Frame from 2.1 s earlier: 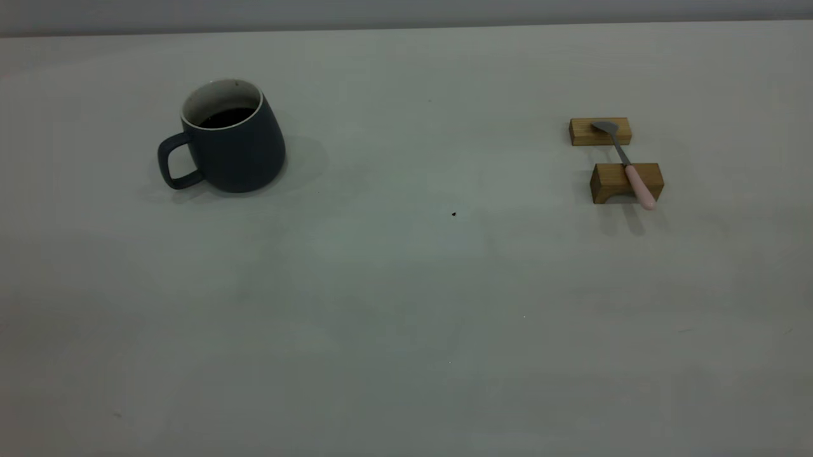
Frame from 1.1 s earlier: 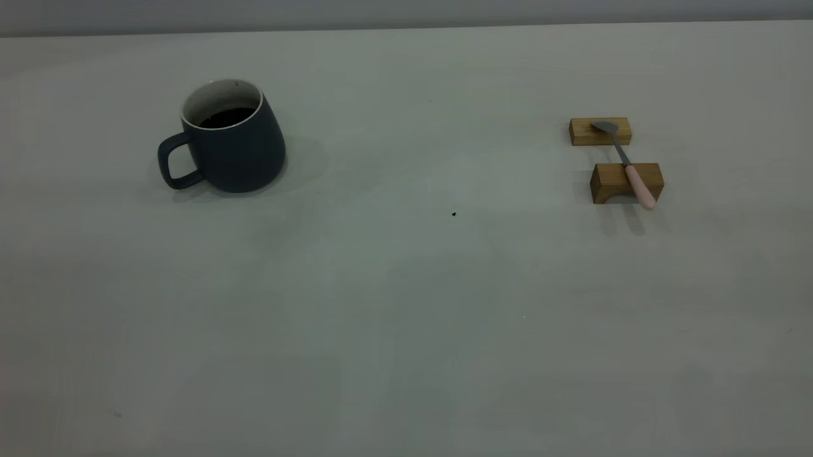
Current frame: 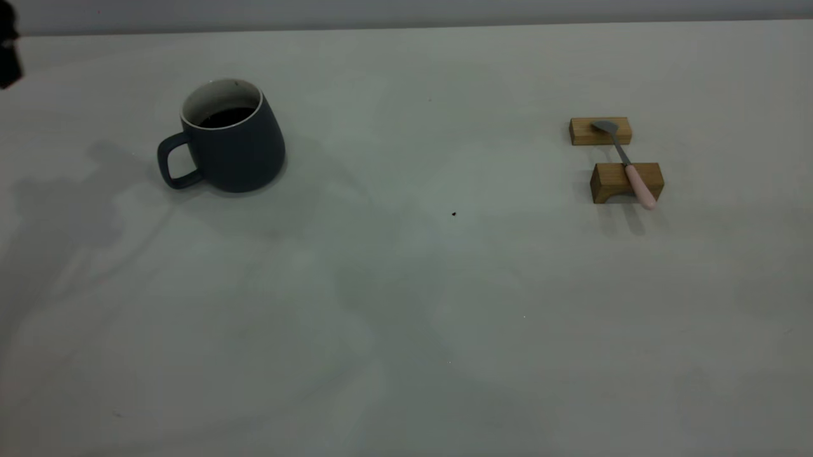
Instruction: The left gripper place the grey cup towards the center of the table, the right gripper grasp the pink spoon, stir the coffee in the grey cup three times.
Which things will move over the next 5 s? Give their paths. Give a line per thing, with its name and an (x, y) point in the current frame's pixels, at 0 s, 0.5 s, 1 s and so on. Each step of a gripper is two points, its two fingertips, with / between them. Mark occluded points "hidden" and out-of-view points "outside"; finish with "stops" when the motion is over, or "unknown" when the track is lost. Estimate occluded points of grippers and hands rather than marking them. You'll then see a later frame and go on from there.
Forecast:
grey cup: (225, 137) (225, 137) (230, 138) (318, 147) (406, 155) stops
robot's left gripper: outside (94, 65)/(102, 102) (168, 95)/(163, 132) (268, 99)/(263, 137) (350, 95)/(347, 136) outside outside outside outside outside outside

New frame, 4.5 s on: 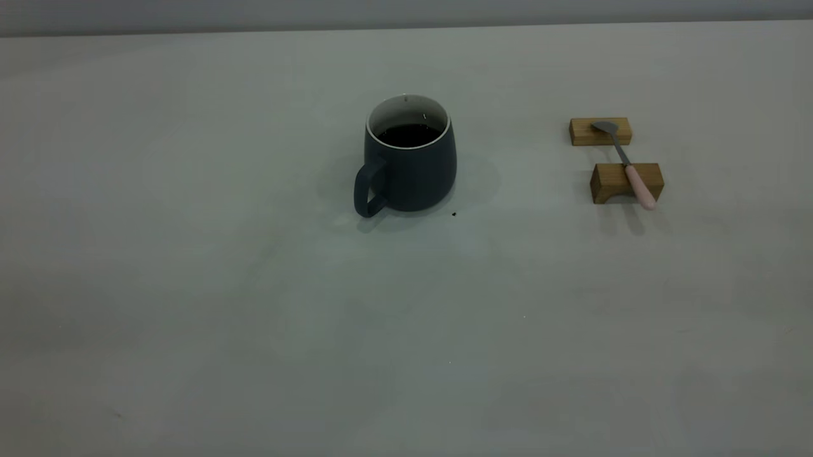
pink-handled spoon: (626, 164) (626, 164) (626, 164) (626, 164) (626, 164) (626, 164) (626, 164) (627, 164) (629, 165) (614, 108) (488, 48)
robot's right gripper: outside outside outside outside (645, 136)/(698, 139) (629, 178)/(678, 177) (624, 204)/(670, 201) (621, 210)/(666, 207) (631, 213)/(655, 211) (639, 150)/(650, 150) (445, 67)/(454, 79)

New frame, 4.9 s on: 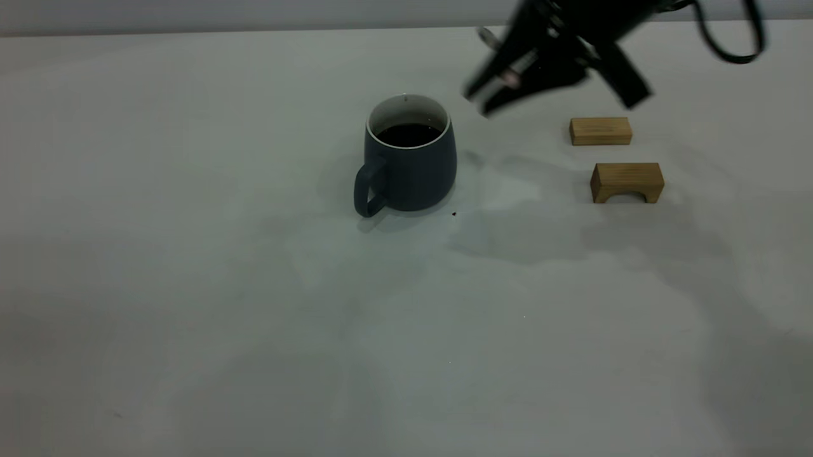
pink-handled spoon: (499, 57) (429, 7) (416, 48) (404, 88) (397, 94) (391, 91) (388, 111) (397, 111) (398, 118) (380, 112) (393, 119)
robot's right gripper: (472, 89)/(482, 100) outside outside (359, 39)/(358, 48) (342, 53)/(342, 62) (352, 42)/(352, 52) (363, 78)/(364, 87) (346, 56)/(345, 65) (368, 87)/(368, 96) (333, 65)/(332, 75) (354, 81)/(353, 90)

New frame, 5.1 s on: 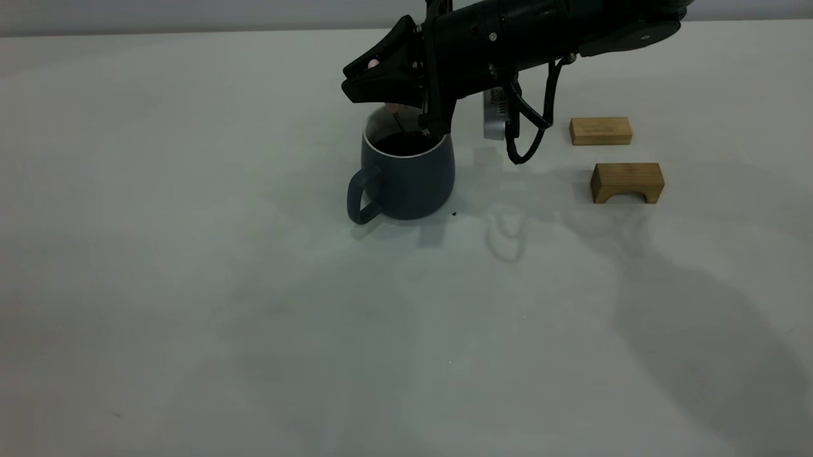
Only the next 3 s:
pink-handled spoon: (396, 121) (381, 139) (398, 157) stops
robot's right gripper: (353, 80)/(353, 90) (344, 56)/(354, 112) (364, 83)/(409, 120) outside outside outside outside

